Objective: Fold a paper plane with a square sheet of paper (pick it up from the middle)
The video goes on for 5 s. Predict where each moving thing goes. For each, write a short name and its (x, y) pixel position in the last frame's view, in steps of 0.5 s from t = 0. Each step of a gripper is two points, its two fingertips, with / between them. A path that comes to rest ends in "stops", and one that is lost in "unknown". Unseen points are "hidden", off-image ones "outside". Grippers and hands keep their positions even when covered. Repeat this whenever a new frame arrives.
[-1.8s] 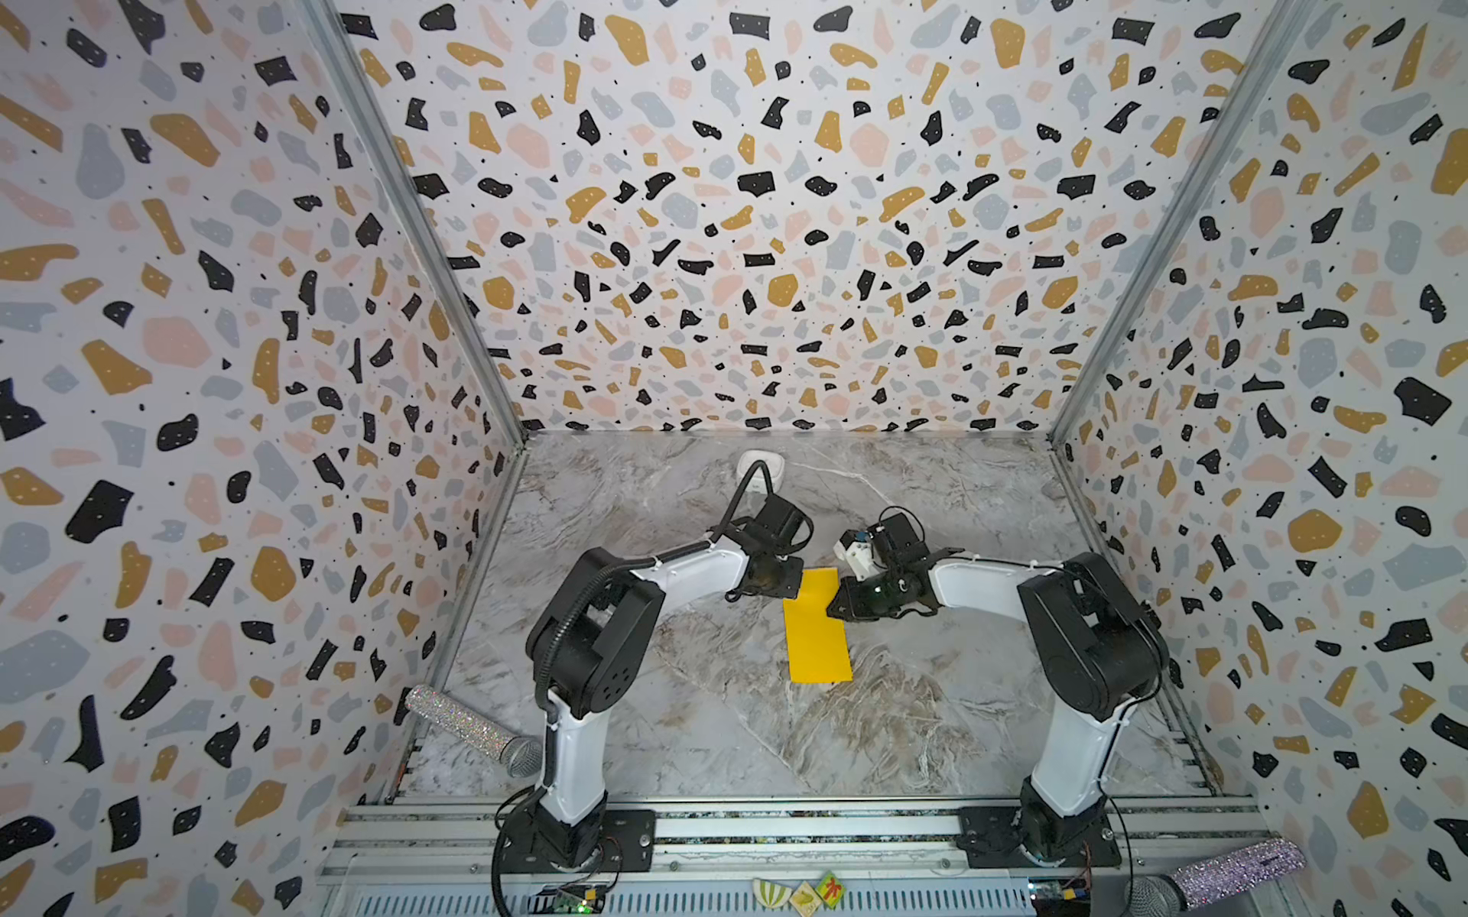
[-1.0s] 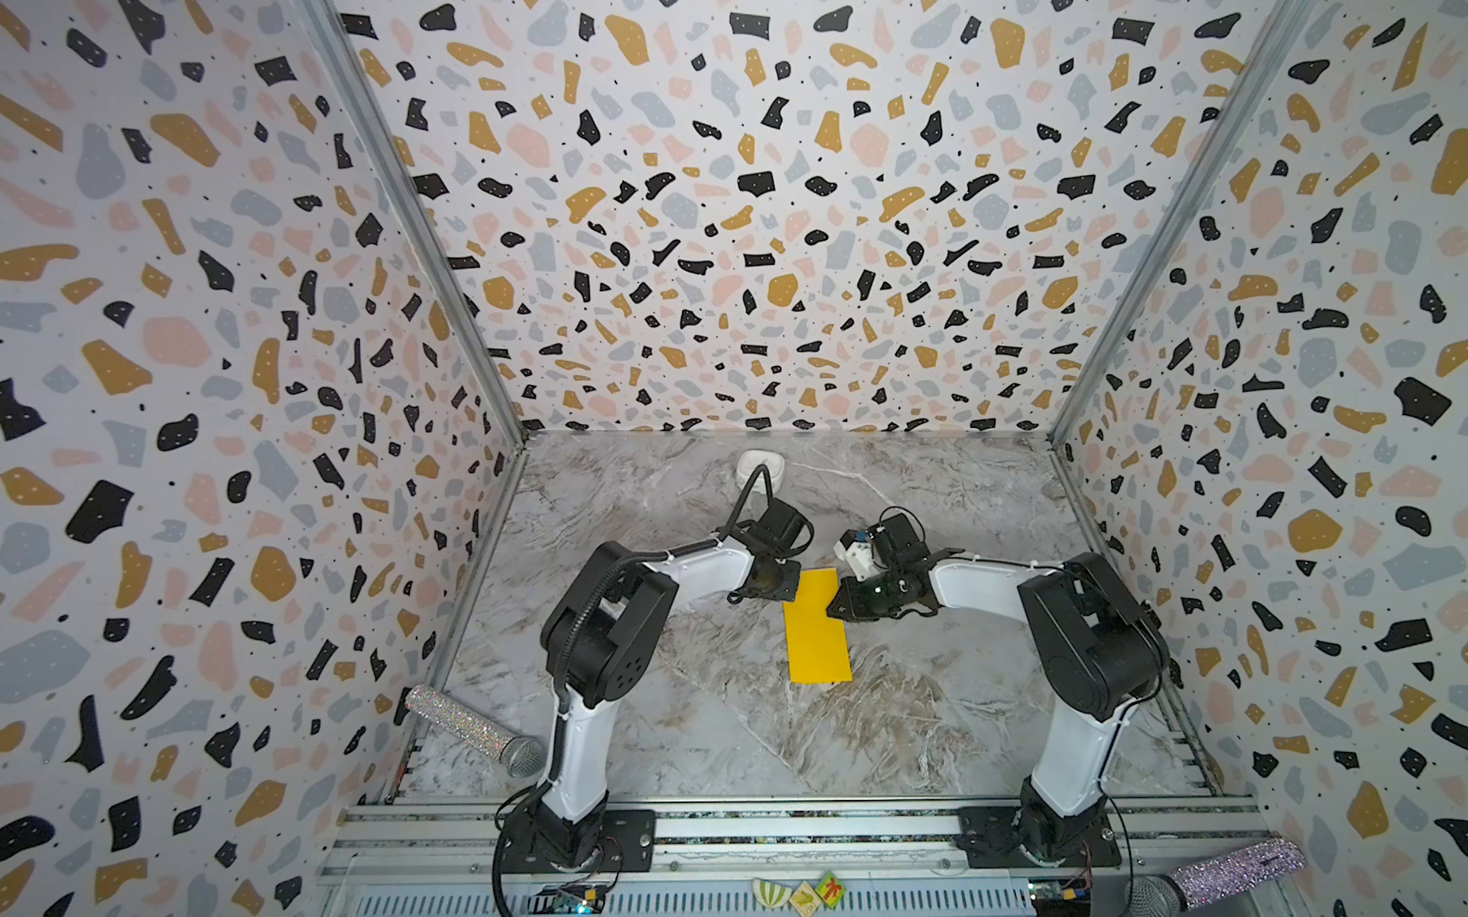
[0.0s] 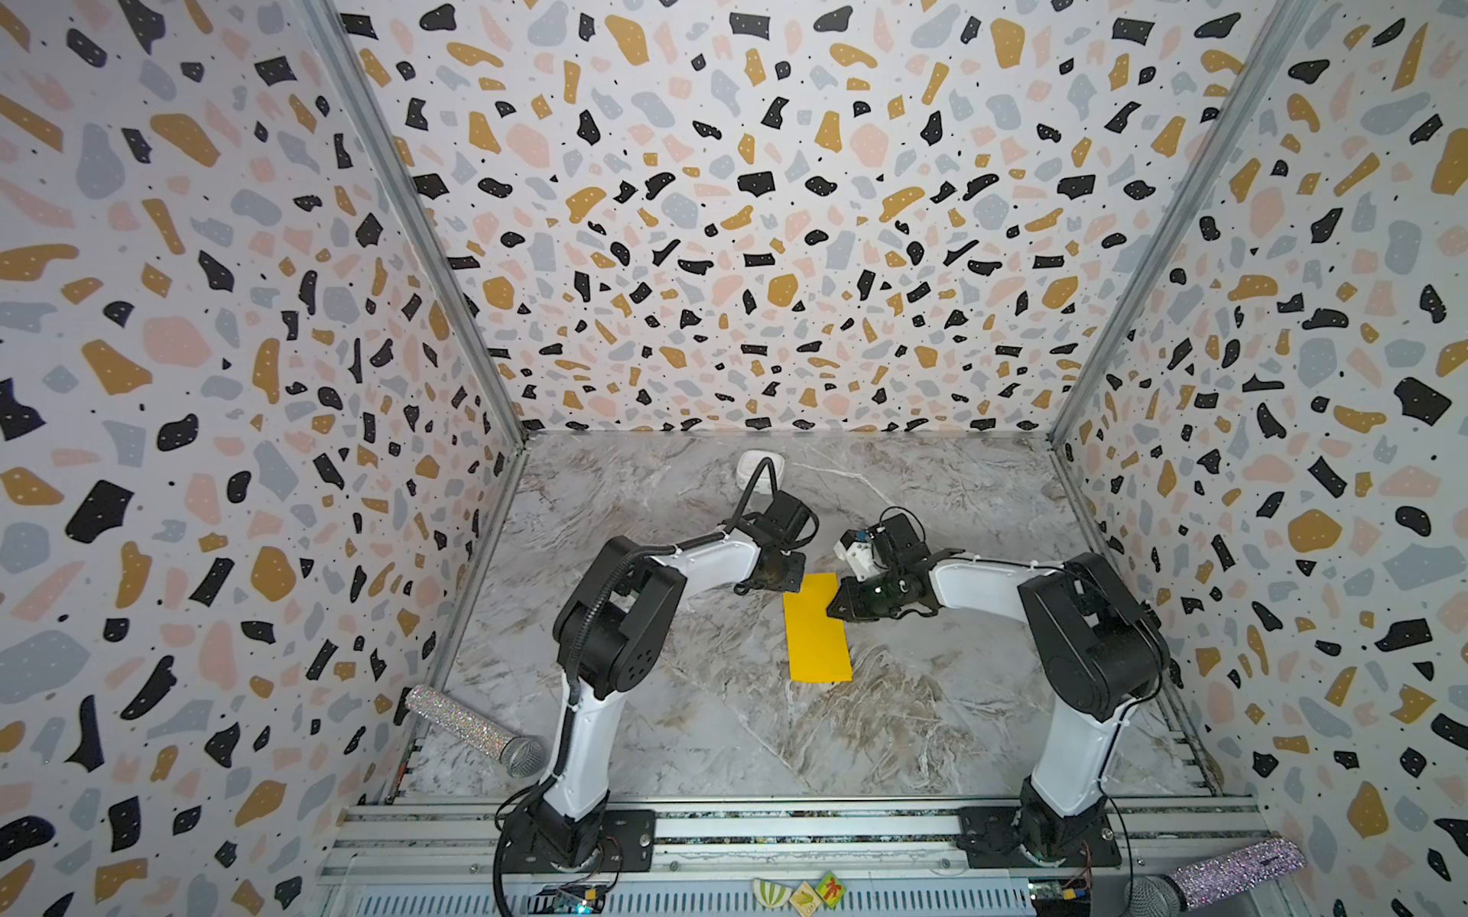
robot's left gripper: (779, 573)/(781, 574) (762, 569)/(770, 571) (743, 602)/(767, 598) (711, 587)/(743, 576) (662, 586)/(709, 569) (685, 585)/(728, 572) (758, 607)/(772, 604) (774, 609)/(778, 608) stops
robot's right gripper: (830, 610)/(834, 610) (829, 609)/(834, 609) (799, 585)/(807, 583) (779, 612)/(790, 607) (772, 626)/(784, 622) (793, 656)/(805, 647) (794, 653)/(800, 651) (788, 650)/(790, 650) stops

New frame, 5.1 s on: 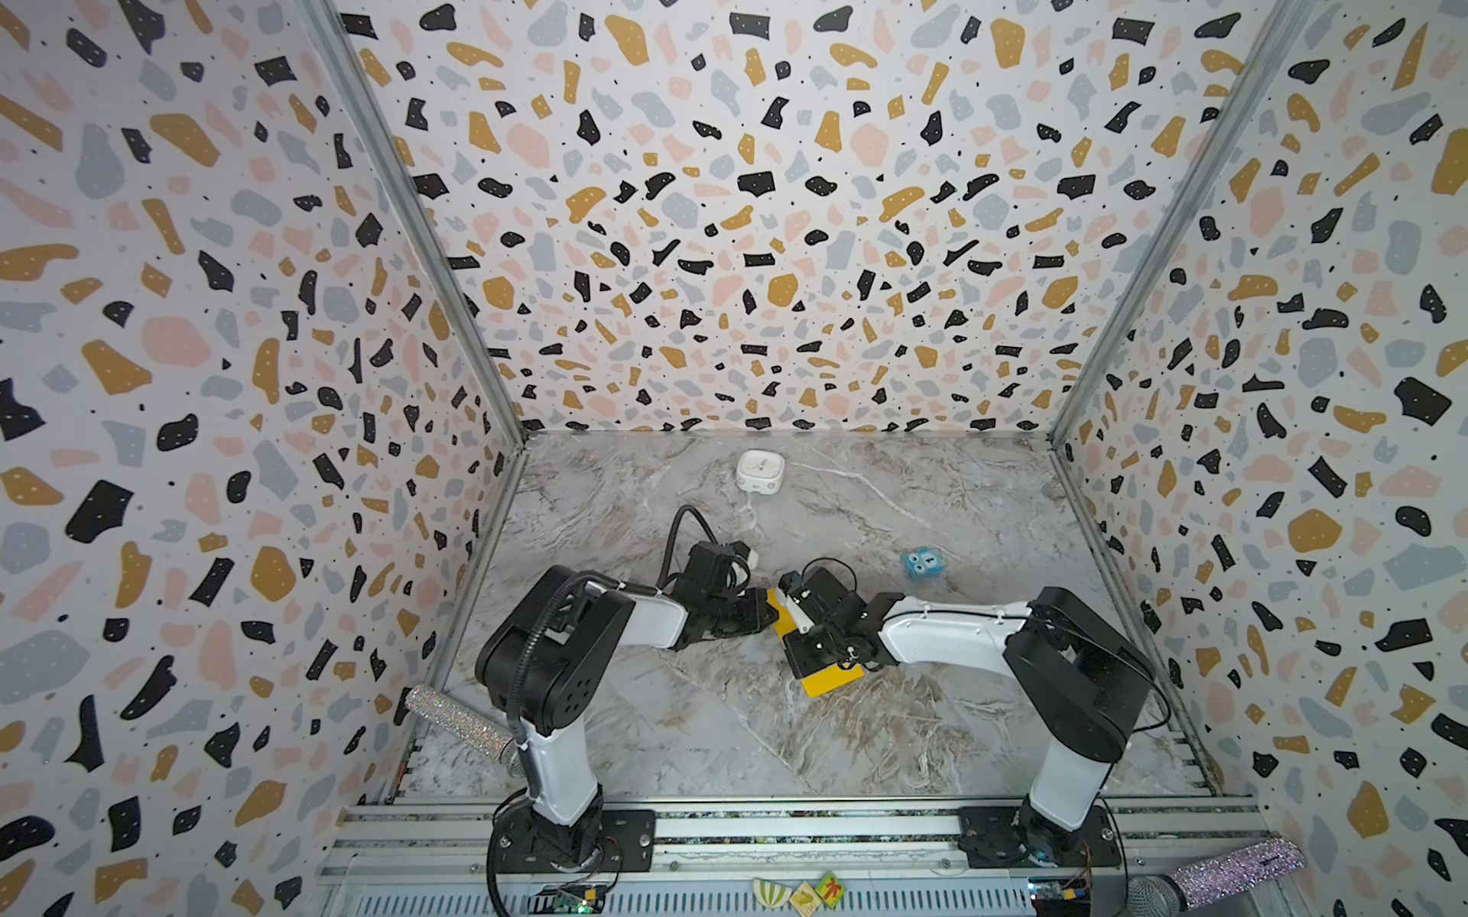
robot's left gripper: (773, 613)/(773, 613) (773, 613)/(773, 613) (773, 613)/(774, 613) (779, 613)/(781, 613) (790, 622)/(792, 621) (774, 620)/(777, 620) (753, 597)/(755, 597) (776, 603)/(779, 603) (766, 607)/(768, 607) (756, 595)/(758, 595) (738, 578)/(749, 577)
robot's right gripper: (786, 658)/(788, 657) (794, 681)/(796, 680) (810, 706)/(813, 704) (808, 669)/(812, 668) (810, 677)/(814, 676) (810, 677)/(814, 676) (811, 676)/(815, 675) (810, 677)/(814, 676) (810, 677)/(814, 676) (809, 678)/(814, 677) (801, 653)/(823, 650)

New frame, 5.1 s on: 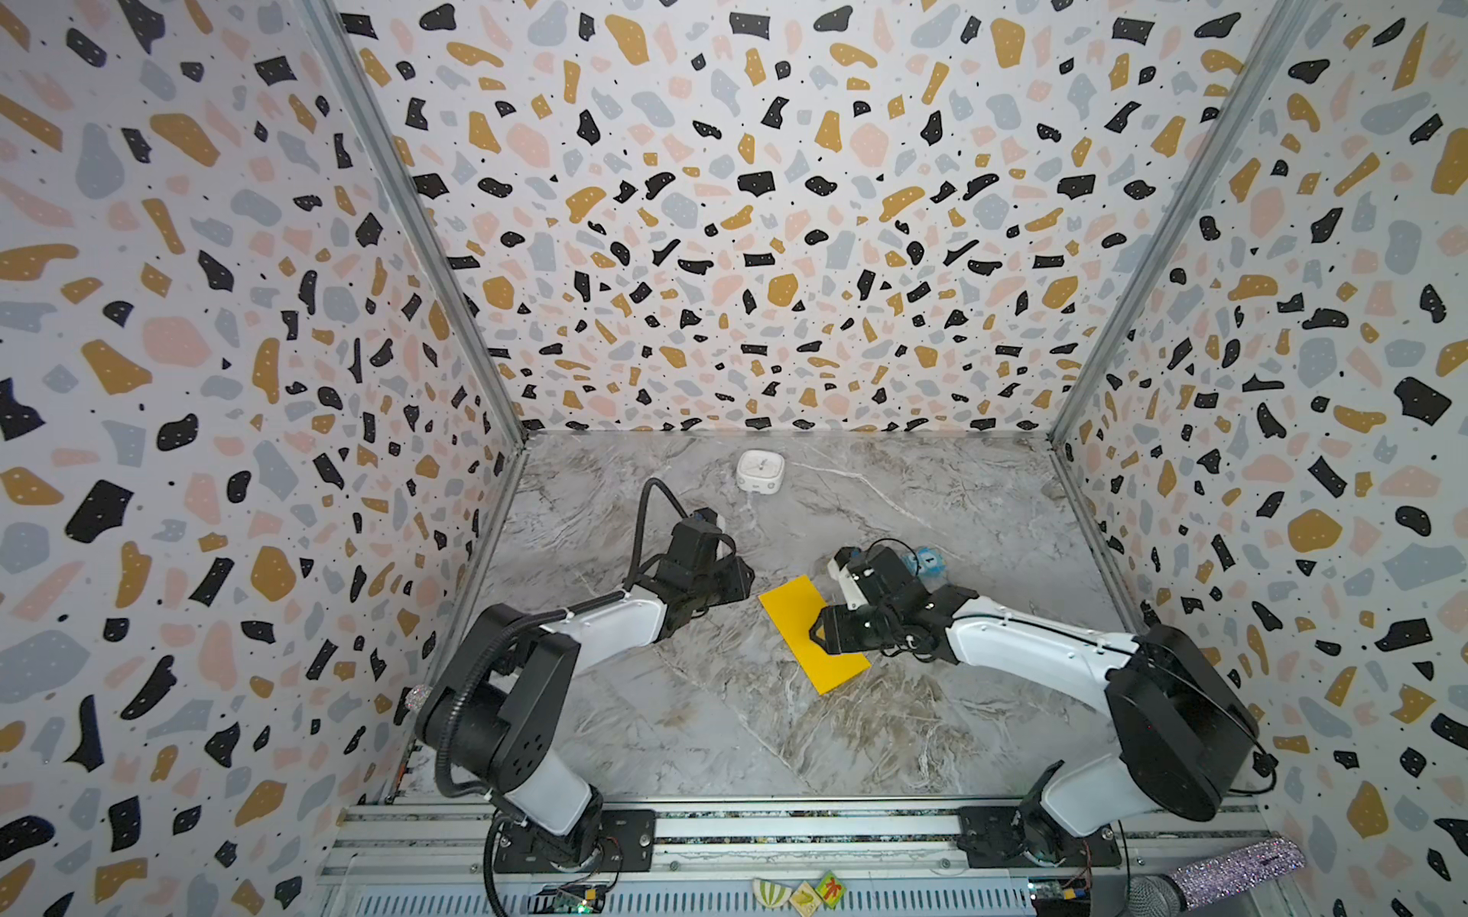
robot's left gripper: (737, 576)/(753, 573) (756, 619)/(781, 613) (774, 589)/(797, 586) (775, 577)/(793, 574) (790, 604)/(799, 603) stops
robot's right gripper: (810, 633)/(835, 632) (841, 649)/(872, 651) (828, 657)/(852, 661) (835, 657)/(856, 666) (836, 666)/(855, 676) (833, 666)/(849, 675) (835, 664)/(843, 669) (841, 662)/(842, 662) (825, 636)/(825, 636) (809, 632)/(809, 633) (805, 630)/(805, 630)

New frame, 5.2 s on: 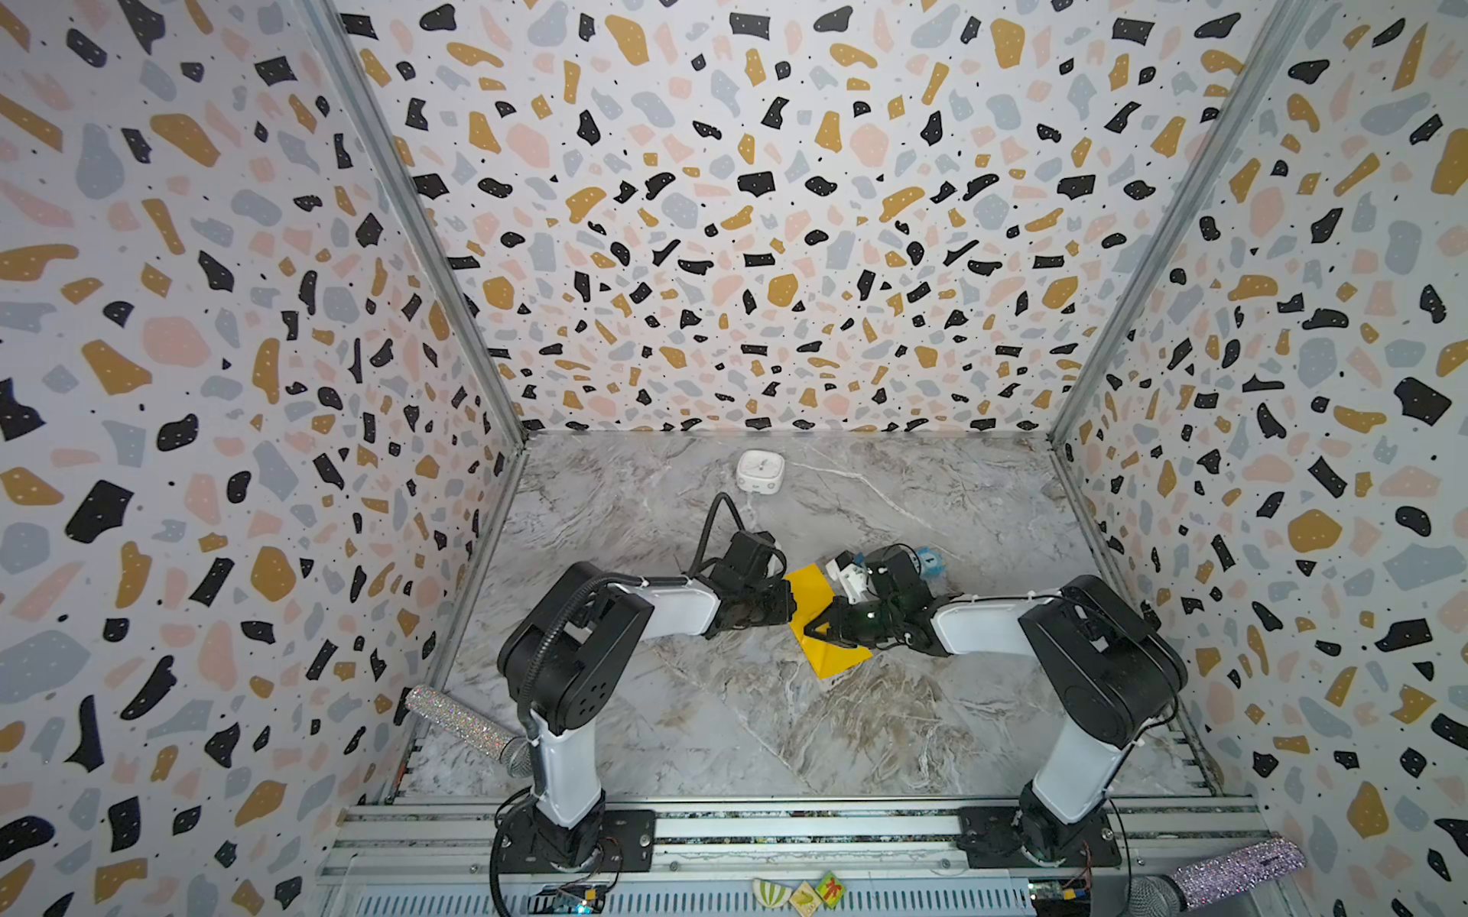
robot's right gripper: (805, 630)/(805, 630) (805, 631)/(806, 631) (806, 630)/(807, 630) (809, 632)/(809, 633) (809, 632)/(809, 633) (802, 629)/(811, 633) (810, 633)/(811, 633) (811, 633)/(811, 633) (811, 633)/(811, 633) (816, 643)/(816, 643) (824, 666)/(824, 666)

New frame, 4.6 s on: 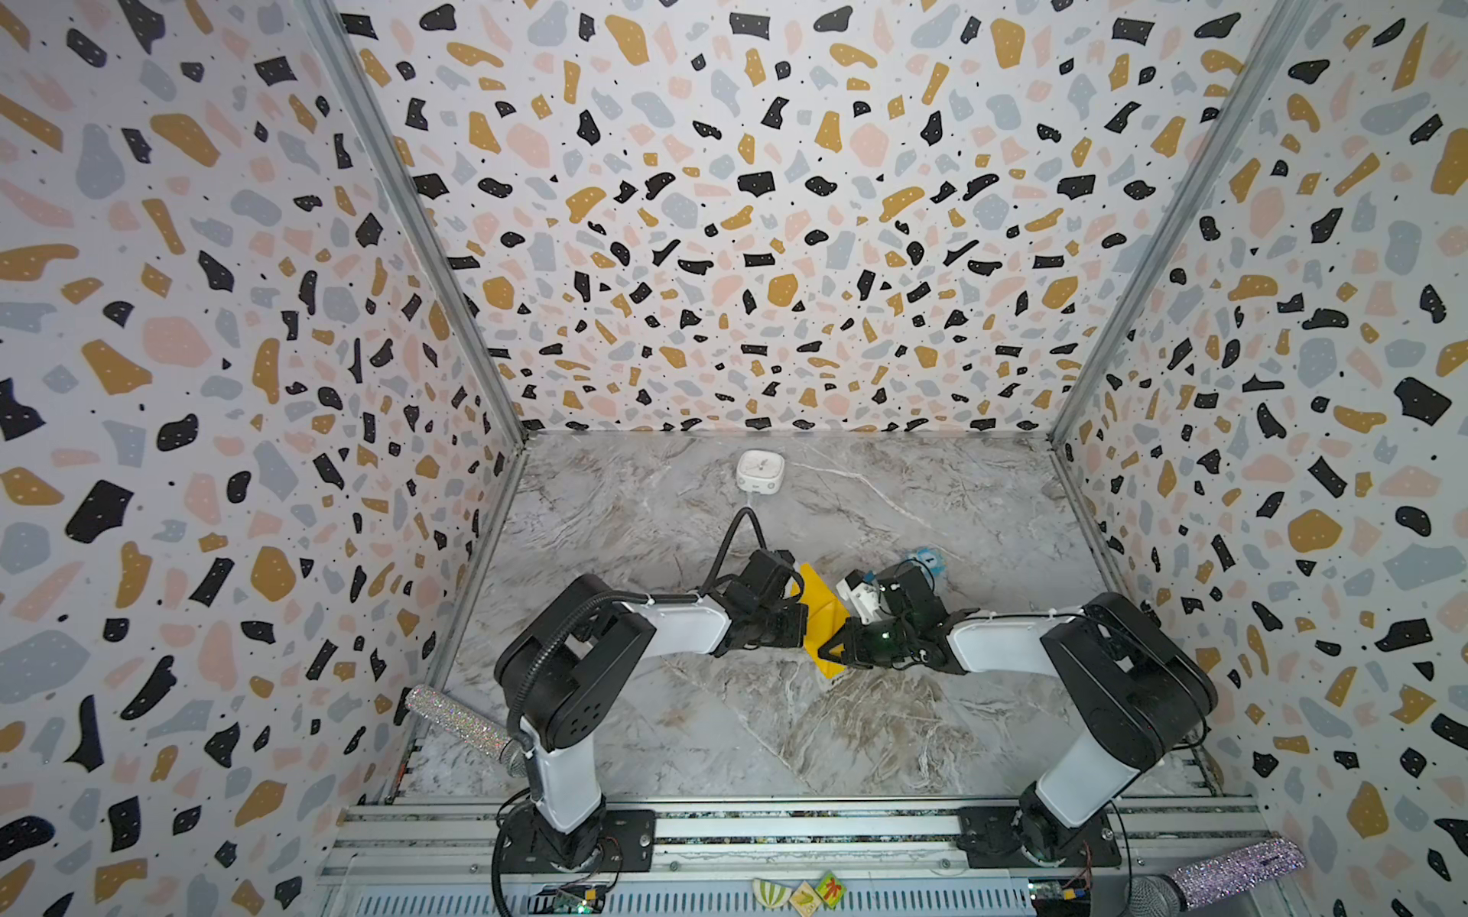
robot's left gripper: (800, 626)/(800, 626) (800, 626)/(800, 626) (799, 626)/(799, 626) (798, 625)/(798, 625) (796, 624)/(796, 624) (816, 626)/(816, 626) (810, 643)/(810, 643) (810, 638)/(810, 638) (812, 636)/(812, 636) (832, 646)/(832, 646) (823, 662)/(823, 662)

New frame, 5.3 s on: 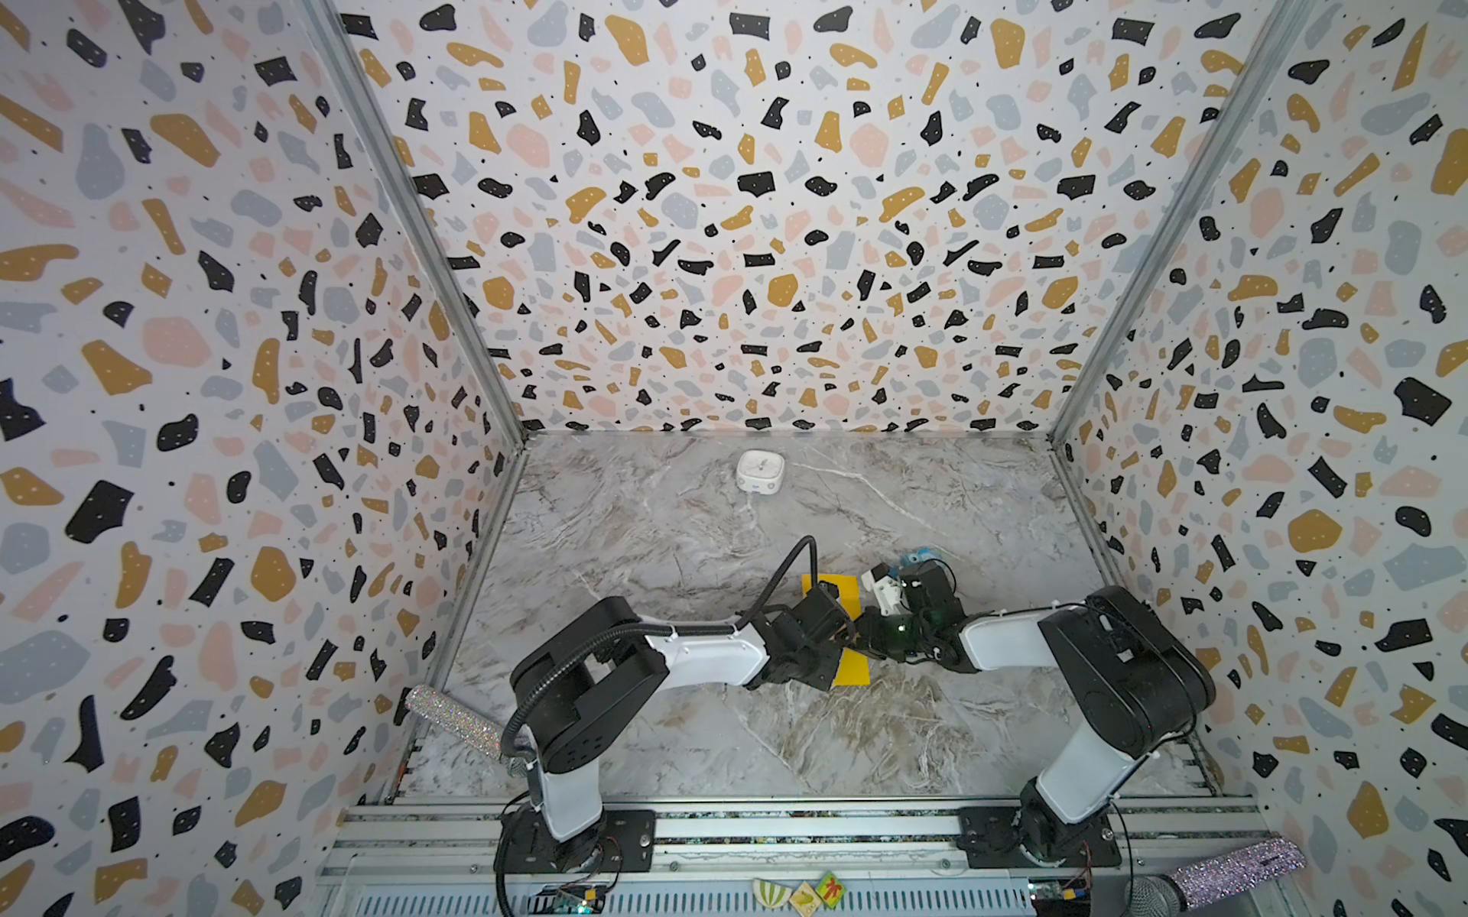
robot's right gripper: (838, 635)/(839, 636) (834, 647)/(835, 647) (843, 642)/(843, 642) (867, 626)/(867, 626) (854, 629)/(855, 629) stops

